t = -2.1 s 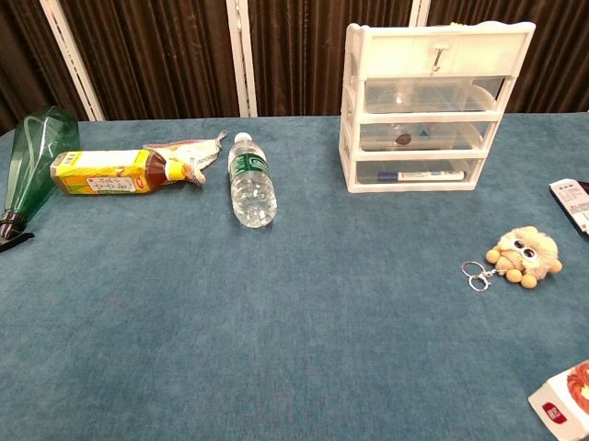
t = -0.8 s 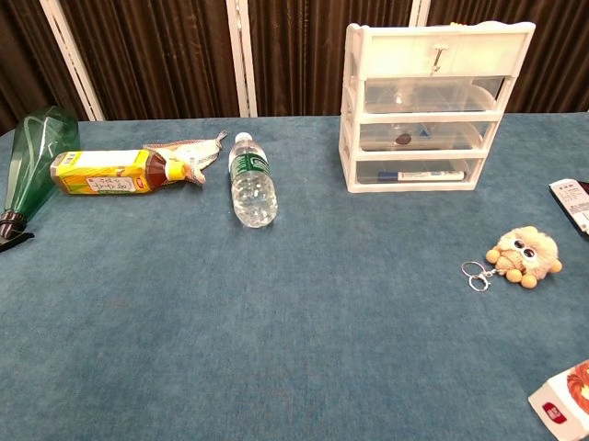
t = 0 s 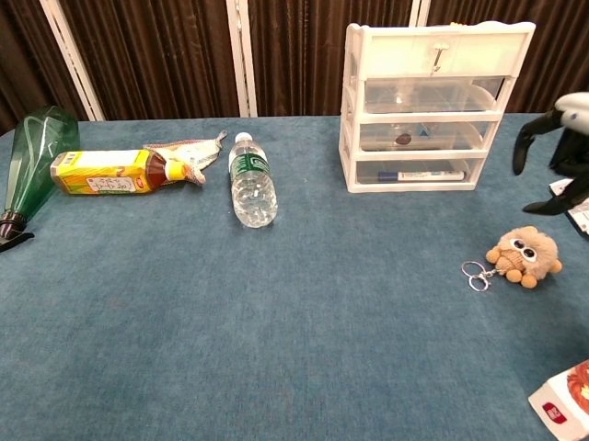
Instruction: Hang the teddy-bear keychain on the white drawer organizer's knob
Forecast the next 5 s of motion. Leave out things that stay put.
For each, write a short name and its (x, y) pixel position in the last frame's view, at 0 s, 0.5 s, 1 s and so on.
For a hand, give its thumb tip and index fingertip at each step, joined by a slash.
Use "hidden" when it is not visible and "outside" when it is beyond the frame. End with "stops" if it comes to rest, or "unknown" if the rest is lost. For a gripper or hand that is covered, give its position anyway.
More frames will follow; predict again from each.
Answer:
tan plush teddy-bear keychain: (520, 258) (520, 258) (520, 258) (520, 258) (520, 258) (521, 258) (522, 258) (518, 258) (493, 252) (444, 204) (454, 149)
right robot hand: (525, 209)/(517, 173) (490, 245)/(488, 222) (484, 266)/(486, 247) (480, 280)/(482, 263) (470, 283)/(471, 268) (471, 280)/(470, 269) (475, 279)/(473, 269) (471, 270)/(472, 261) (457, 224)/(465, 217) (463, 151)/(473, 143) (468, 90)/(479, 81)

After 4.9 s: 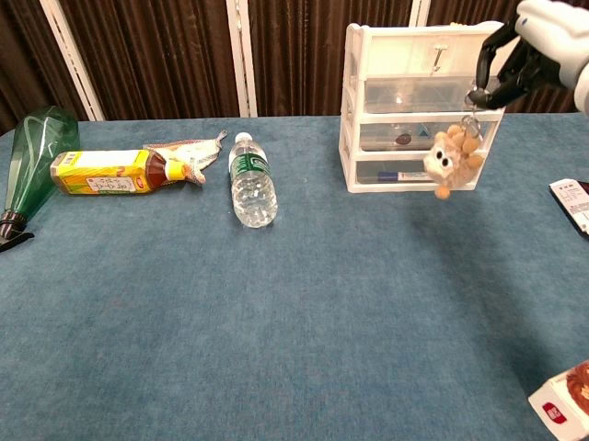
tan plush teddy-bear keychain: (455, 154) (453, 125) (447, 98) (436, 80) (428, 80) (421, 83) (421, 84) (442, 111) (441, 127) (420, 130) (428, 131)
right robot hand: (469, 96)/(480, 87) (464, 66)/(475, 58) (457, 37)/(466, 29) (445, 15)/(453, 9) (437, 15)/(446, 7) (431, 16)/(440, 9) (429, 18)/(439, 10) (453, 55)/(463, 46) (461, 102)/(469, 68) (483, 150)/(494, 64) (519, 155)/(532, 51)

